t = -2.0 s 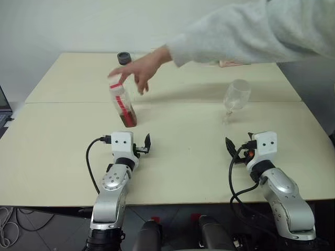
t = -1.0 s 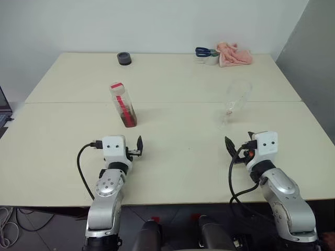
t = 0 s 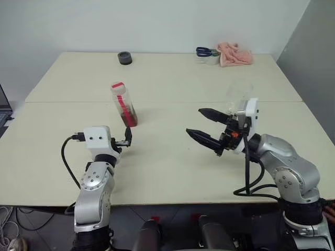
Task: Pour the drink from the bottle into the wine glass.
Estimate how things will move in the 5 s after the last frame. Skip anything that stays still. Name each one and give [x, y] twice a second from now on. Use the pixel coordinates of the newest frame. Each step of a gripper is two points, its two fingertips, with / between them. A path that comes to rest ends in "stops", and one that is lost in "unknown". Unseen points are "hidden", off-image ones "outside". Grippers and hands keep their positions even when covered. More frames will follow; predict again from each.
clear plastic bottle with red tape: [124, 106] [124, 106] [124, 106] [124, 106] [124, 105] [133, 107] [171, 115] [172, 116] [170, 122] [173, 132] [174, 130]
white bottle cap with red stripe: [117, 88] [117, 88] [117, 88] [117, 88] [118, 88] [129, 88] [172, 94] [173, 95] [169, 100] [173, 110] [173, 108]
left gripper: [102, 127]/[128, 126] [104, 118]/[131, 118] [108, 105]/[134, 104] [111, 96]/[134, 95] [114, 95]/[130, 94] [124, 96]/[139, 97] [164, 102]/[179, 112] [165, 102]/[181, 113] [167, 106]/[183, 119] [171, 116]/[187, 129] [171, 114]/[187, 127]
right gripper: [186, 130]/[198, 110] [180, 132]/[193, 111] [182, 129]/[196, 110] [184, 128]/[198, 109] [184, 127]/[198, 109] [179, 118]/[195, 101] [165, 100]/[182, 86] [165, 98]/[178, 89] [164, 107]/[170, 92] [187, 118]/[187, 94] [182, 119]/[188, 97]

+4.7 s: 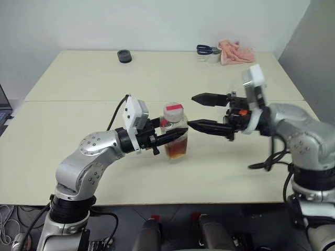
clear plastic bottle with red tape: [175, 132] [173, 129] [172, 125] [171, 124] [176, 131] [177, 132] [175, 127] [176, 127] [177, 128] [177, 127] [175, 124]
white bottle cap with red stripe: [174, 110] [172, 106] [171, 102] [170, 101] [175, 108] [177, 110] [175, 104] [175, 104] [175, 105] [175, 103] [174, 100]
left gripper: [172, 116]/[188, 129] [170, 113]/[186, 125] [168, 109]/[183, 122] [168, 108]/[184, 121] [173, 114]/[189, 128] [175, 116]/[190, 130] [172, 112]/[188, 124] [173, 111]/[189, 125] [175, 112]/[191, 127] [173, 111]/[190, 124] [171, 109]/[187, 121]
right gripper: [187, 123]/[191, 98] [179, 117]/[185, 97] [170, 111]/[179, 95] [168, 109]/[176, 93] [179, 118]/[182, 96] [176, 117]/[183, 93] [164, 109]/[179, 90] [169, 111]/[176, 95] [180, 121]/[178, 100] [185, 124]/[186, 98] [172, 110]/[182, 85]

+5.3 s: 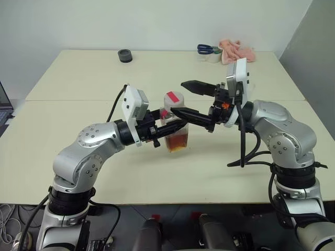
clear plastic bottle with red tape: [175, 124] [174, 124] [174, 123] [174, 123] [174, 124] [175, 124] [175, 125] [175, 125] [167, 128] [163, 120] [160, 119]
white bottle cap with red stripe: [174, 100] [173, 100] [172, 100] [172, 100] [173, 101] [173, 101] [178, 100] [185, 99] [209, 97] [212, 140] [214, 141]
left gripper: [171, 109]/[187, 121] [171, 109]/[187, 120] [171, 108]/[188, 120] [171, 108]/[188, 120] [171, 109]/[188, 120] [172, 109]/[188, 121] [172, 110]/[189, 121] [173, 110]/[189, 122] [163, 111]/[180, 123] [158, 105]/[175, 114] [156, 103]/[173, 112]
right gripper: [171, 109]/[181, 84] [175, 109]/[185, 84] [180, 108]/[190, 84] [183, 107]/[193, 84] [180, 111]/[187, 90] [169, 106]/[174, 90] [172, 105]/[175, 90] [180, 106]/[182, 89] [204, 97]/[210, 88] [206, 139]/[216, 135] [208, 139]/[225, 134]

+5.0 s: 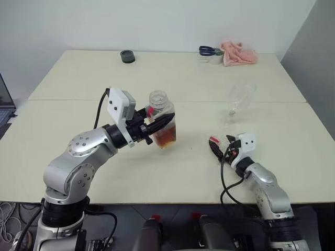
clear plastic bottle with red tape: [162, 120] [139, 106] [104, 102] [99, 107] [99, 107] [99, 107] [100, 107] [97, 108] [96, 109] stops
clear wine glass: [238, 102] [236, 102] [239, 102] [239, 102] [239, 102] [239, 102] [239, 102] [235, 101] [234, 101] [234, 101] [229, 99]
left gripper: [158, 104]/[175, 113] [133, 93]/[150, 99] [93, 91]/[109, 91] [88, 96]/[104, 95] [85, 99]/[112, 98] [92, 112]/[117, 112] [106, 128]/[130, 131] [151, 132]/[168, 150] [163, 135]/[176, 157] [161, 134]/[175, 155] [154, 137]/[170, 156]
right gripper: [209, 140]/[226, 135] [195, 130]/[207, 109] [180, 125]/[189, 102] [176, 124]/[186, 101] [177, 124]/[188, 102] [178, 130]/[190, 109] [190, 134]/[204, 119] [210, 136]/[229, 128] [215, 122]/[236, 119] [216, 111]/[234, 108] [215, 110]/[222, 109]

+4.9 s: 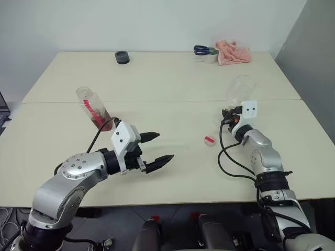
clear plastic bottle with red tape: [95, 109] [90, 112] [85, 115] [86, 114] [93, 111] [93, 111] [93, 111] [94, 111] [95, 110] [95, 110] [109, 82]
clear wine glass: [237, 99] [196, 102] [164, 105] [165, 105] [171, 104] [171, 104] [171, 103] [172, 103] [173, 103] [173, 102] [175, 102]
left gripper: [160, 134]/[174, 155] [132, 150]/[154, 162] [109, 162]/[137, 168] [113, 153]/[140, 160] [114, 144]/[138, 147] [87, 137]/[115, 135] [78, 125]/[106, 126] [78, 119]/[106, 119] [79, 108]/[105, 107] [86, 106]/[104, 104] [103, 80]/[120, 81]
right gripper: [222, 110]/[229, 108] [188, 113]/[194, 111] [160, 116]/[165, 112] [157, 122]/[172, 111] [176, 125]/[189, 111] [183, 138]/[192, 118] [181, 135]/[190, 114] [180, 132]/[190, 112] [181, 131]/[191, 111] [182, 130]/[194, 111] [189, 112]/[205, 95]

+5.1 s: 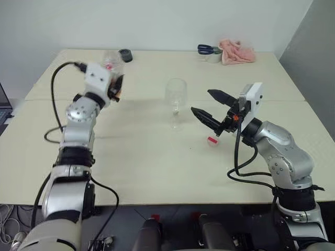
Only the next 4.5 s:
clear plastic bottle with red tape: [112, 75] [129, 71] [145, 68] [148, 65] [148, 62] [147, 60] [146, 58] [146, 56] [151, 60] [126, 50]
left gripper: [106, 74]/[124, 75] [128, 72]/[138, 67] [150, 71]/[153, 59] [154, 69]/[157, 56] [152, 65]/[156, 52] [151, 64]/[156, 51] [150, 62]/[155, 49] [149, 61]/[155, 48] [154, 63]/[157, 49] [119, 50]/[137, 53]
right gripper: [191, 108]/[207, 90] [188, 105]/[205, 88] [186, 102]/[203, 86] [186, 101]/[203, 85] [186, 100]/[204, 84] [186, 100]/[204, 84] [186, 100]/[204, 84] [186, 100]/[204, 84] [186, 101]/[204, 85] [179, 123]/[193, 99]

